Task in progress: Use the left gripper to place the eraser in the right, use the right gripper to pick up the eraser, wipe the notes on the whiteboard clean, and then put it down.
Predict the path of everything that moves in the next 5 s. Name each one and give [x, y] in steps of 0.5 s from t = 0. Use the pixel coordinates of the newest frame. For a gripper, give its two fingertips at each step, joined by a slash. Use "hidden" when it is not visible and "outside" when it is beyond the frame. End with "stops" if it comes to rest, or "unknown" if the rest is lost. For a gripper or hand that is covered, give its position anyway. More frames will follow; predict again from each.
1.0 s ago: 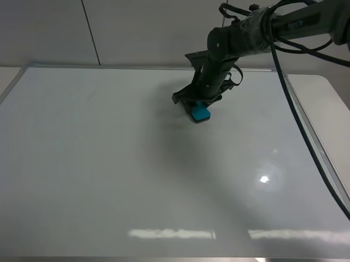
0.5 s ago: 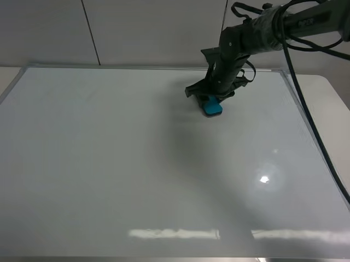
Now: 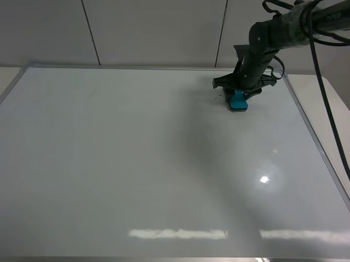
teal whiteboard eraser: [236, 99] [205, 99] [215, 97] [238, 95] [207, 92] [223, 81] [277, 121] [292, 149] [290, 154] [288, 158] [284, 163]
right gripper: [226, 100]/[246, 98] [196, 101]/[215, 98] [206, 99]/[225, 96] [229, 97]/[248, 93] [198, 95]/[217, 90] [215, 86]/[235, 79] [266, 126]/[291, 121] [280, 154]/[307, 152] [279, 160]/[305, 158] [277, 164]/[303, 162] [270, 166]/[308, 163]

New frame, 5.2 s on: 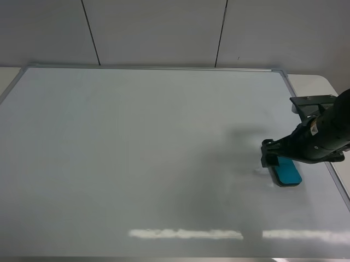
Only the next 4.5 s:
right gripper: [265, 166]/[312, 162] [268, 154]/[317, 151] outside outside outside outside outside outside outside outside

